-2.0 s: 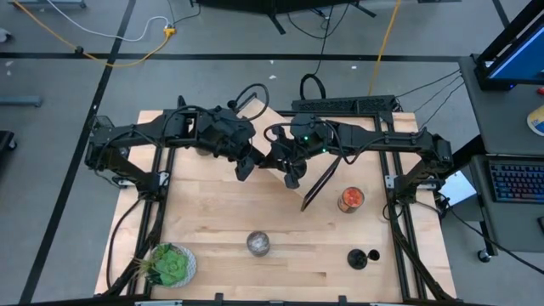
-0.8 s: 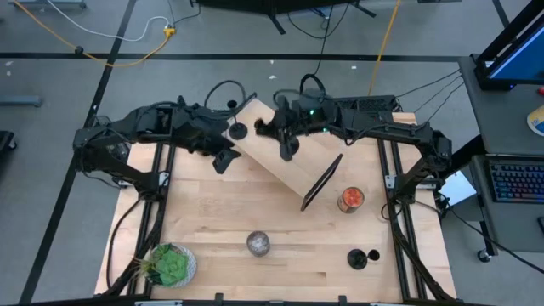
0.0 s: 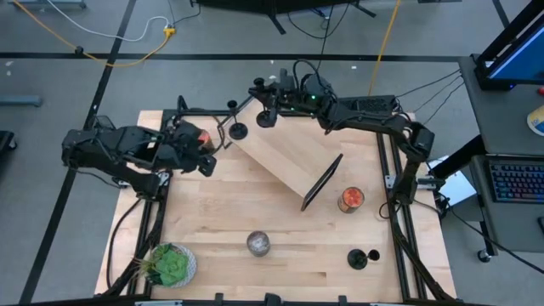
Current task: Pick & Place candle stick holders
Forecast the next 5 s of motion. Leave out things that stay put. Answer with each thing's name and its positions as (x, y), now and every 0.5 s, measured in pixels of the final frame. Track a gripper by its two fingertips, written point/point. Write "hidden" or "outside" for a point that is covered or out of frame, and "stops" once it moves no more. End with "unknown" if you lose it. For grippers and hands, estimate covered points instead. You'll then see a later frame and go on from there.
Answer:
robot's left gripper: (205, 141)/(215, 148) (204, 147)/(213, 153) (202, 142)/(212, 148) (202, 142)/(212, 148) (202, 141)/(212, 147) (202, 141)/(212, 147) (202, 141)/(212, 147) (202, 141)/(212, 147) (201, 139)/(210, 145) (205, 148)/(213, 154) (205, 159)/(211, 166)
robot's right gripper: (249, 90)/(249, 89) (248, 84)/(248, 84) (248, 82)/(249, 82) (248, 83)/(248, 83) (246, 88)/(246, 87) (245, 90)/(246, 88) (243, 94)/(245, 90) (242, 98)/(245, 92) (244, 104)/(247, 96) (248, 105)/(251, 96) (248, 102)/(251, 94)

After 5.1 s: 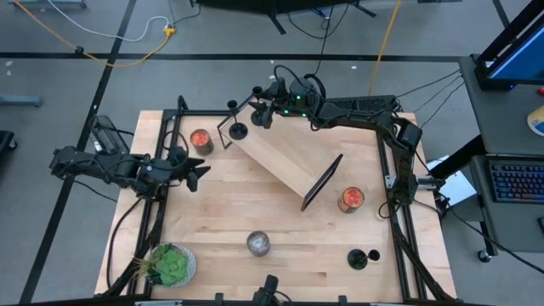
robot's right gripper: (248, 101)/(251, 94) (248, 99)/(252, 93) (249, 93)/(250, 92) (248, 89)/(249, 88) (251, 84)/(251, 83) (250, 83)/(251, 82) (249, 85)/(250, 83) (248, 84)/(249, 83) (247, 87)/(248, 85) stops

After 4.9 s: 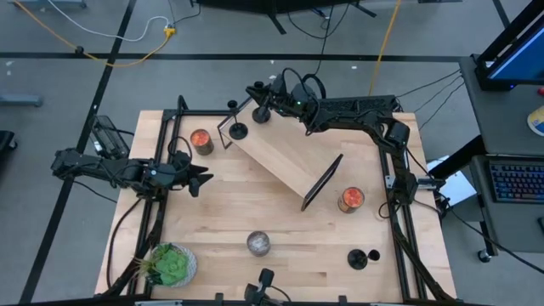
robot's left gripper: (208, 169)/(213, 175) (209, 169)/(214, 175) (209, 169)/(214, 175) (209, 169)/(214, 175) (209, 169)/(214, 176) (209, 169)/(214, 175) (209, 169)/(214, 176) (209, 169)/(214, 175) (210, 169)/(214, 175) (216, 173)/(218, 183) (221, 176)/(221, 186)
robot's right gripper: (246, 88)/(247, 87) (246, 88)/(247, 87) (245, 91)/(247, 88) (242, 97)/(245, 91) (242, 96)/(246, 86) (243, 91)/(248, 81) (248, 81)/(254, 70) (269, 66)/(273, 59) (299, 87)/(299, 87) (342, 137)/(342, 137) (359, 174)/(359, 173)

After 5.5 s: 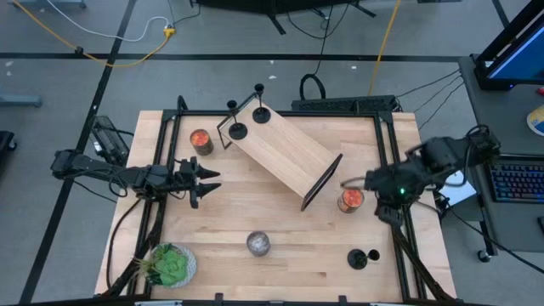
robot's right gripper: (376, 216)/(376, 216) (389, 238)/(389, 237) (386, 251)/(395, 246) (383, 252)/(392, 247) (379, 255)/(387, 251) (378, 254)/(386, 249) (377, 256)/(385, 252) (373, 253)/(381, 249) (376, 258)/(383, 253) (376, 256)/(378, 255) (365, 251)/(366, 251)

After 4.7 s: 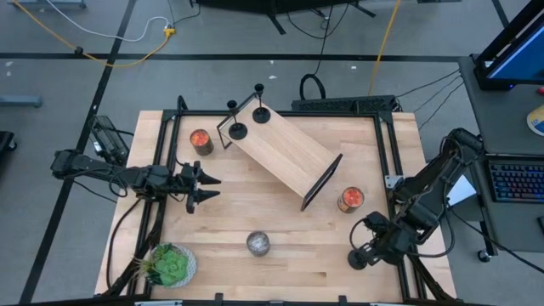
black candlestick holder: (363, 258) (340, 256) (322, 236) (307, 212) (307, 167) (287, 138) (278, 128) (274, 124) stops
robot's right gripper: (375, 254)/(376, 254) (354, 250)/(355, 250) (328, 240)/(328, 240) (328, 206)/(328, 206) (327, 163)/(327, 162) (305, 133)/(306, 132) (290, 116)/(291, 116) (287, 118)/(287, 118) (286, 117)/(287, 117) (292, 118)/(292, 117) (290, 120)/(290, 120)

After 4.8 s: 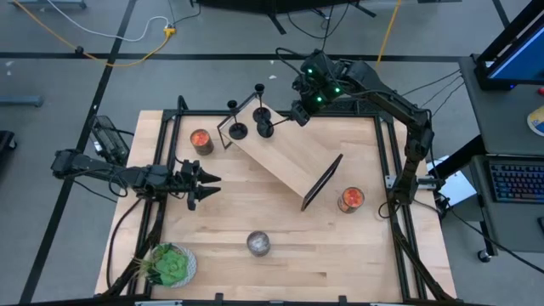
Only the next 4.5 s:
black candlestick holder: (278, 122) (277, 125) (277, 127) (276, 128) (273, 126) (269, 125) stops
robot's right gripper: (291, 118)/(292, 118) (289, 120)/(289, 120) (288, 122)/(288, 121) (284, 117)/(285, 116) (282, 116)/(283, 114) (277, 113)/(278, 111) (272, 106)/(273, 105) (314, 135)/(314, 135) (345, 153)/(345, 153) (362, 169)/(362, 169)

